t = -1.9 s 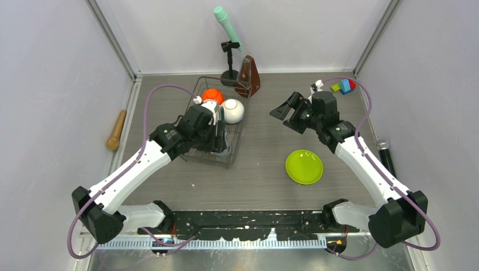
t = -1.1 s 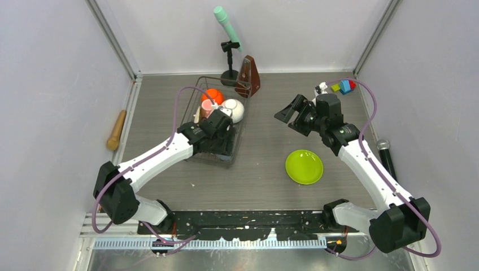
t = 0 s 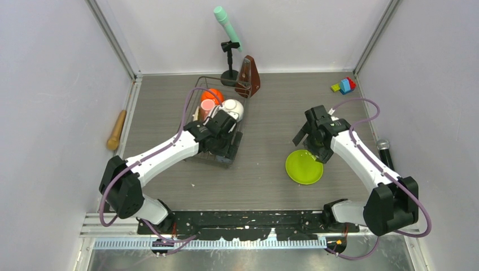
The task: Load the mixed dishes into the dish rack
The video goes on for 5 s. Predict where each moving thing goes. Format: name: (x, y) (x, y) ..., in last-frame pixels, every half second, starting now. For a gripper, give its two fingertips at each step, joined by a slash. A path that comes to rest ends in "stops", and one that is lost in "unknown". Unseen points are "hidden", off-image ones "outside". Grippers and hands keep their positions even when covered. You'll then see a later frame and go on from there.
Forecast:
lime green plate: (304, 167) (304, 167) (304, 167) (296, 155) (281, 131) (268, 121) (263, 121) (254, 121) (254, 121) hidden hidden
robot's left gripper: (217, 150)/(234, 156) (225, 139)/(242, 145) (236, 141)/(251, 148) (232, 138)/(247, 144) (236, 124)/(249, 124) (240, 120)/(249, 118) (248, 121)/(248, 121) (238, 117)/(239, 117) (239, 117)/(240, 117) (245, 119)/(246, 119) (235, 111)/(254, 127)
robot's right gripper: (298, 145)/(316, 159) (309, 156)/(325, 172) (305, 168)/(317, 185) (307, 168)/(307, 168) (295, 140)/(295, 140) (285, 130)/(285, 130) (281, 130)/(282, 130) (281, 112)/(289, 126) (270, 101)/(273, 120) (260, 109)/(260, 111) (258, 105)/(259, 106)

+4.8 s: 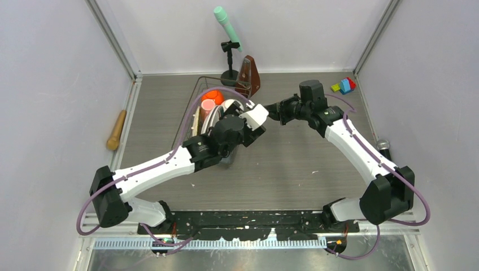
blue-grey mug: (222, 153) (222, 153) (222, 153) (222, 153) (222, 153) (222, 153) (222, 153) (223, 153) (227, 152) (237, 149) (237, 149)
robot's left gripper: (237, 112)/(253, 127) (207, 108)/(230, 118) (183, 116)/(207, 119) (180, 118)/(204, 121) (176, 120)/(200, 120) (161, 130)/(184, 126) (143, 148)/(161, 134) (143, 155)/(159, 138) (146, 162)/(160, 145) (151, 153)/(170, 143) (157, 142)/(176, 136)
robot's right gripper: (261, 109)/(261, 110) (242, 109)/(242, 109) (227, 119)/(228, 119) (230, 123)/(230, 124) (221, 121)/(236, 131) (240, 115)/(256, 123) (256, 123)/(272, 128) (240, 138)/(252, 141) (247, 134)/(247, 134) (256, 116)/(273, 120) (298, 122)/(319, 126)

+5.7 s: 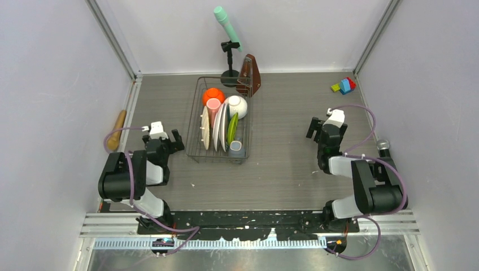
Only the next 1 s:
robot's left gripper: (160, 139)/(180, 135) (164, 132)/(184, 130) (167, 132)/(187, 132)

